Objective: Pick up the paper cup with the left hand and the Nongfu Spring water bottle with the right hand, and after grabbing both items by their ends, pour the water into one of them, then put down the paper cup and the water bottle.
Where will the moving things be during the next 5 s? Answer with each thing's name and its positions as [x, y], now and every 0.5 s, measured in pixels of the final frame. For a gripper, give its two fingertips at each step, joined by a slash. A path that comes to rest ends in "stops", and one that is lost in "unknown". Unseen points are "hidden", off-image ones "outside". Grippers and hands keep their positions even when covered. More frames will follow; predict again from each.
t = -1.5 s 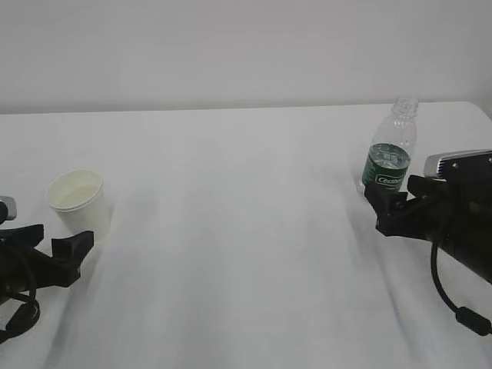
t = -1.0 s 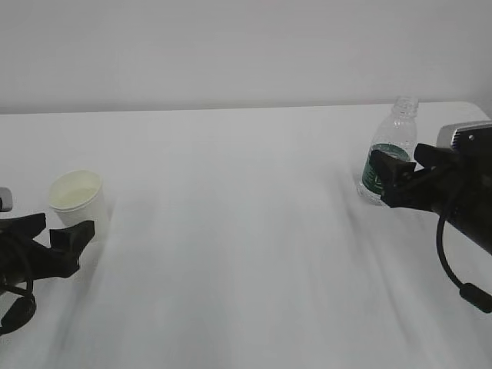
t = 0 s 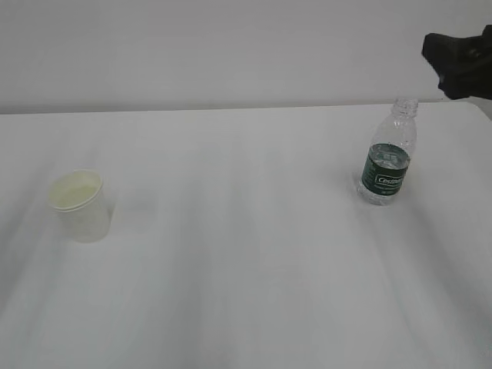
robot's right gripper: [434, 47]/[484, 38] outside outside stops

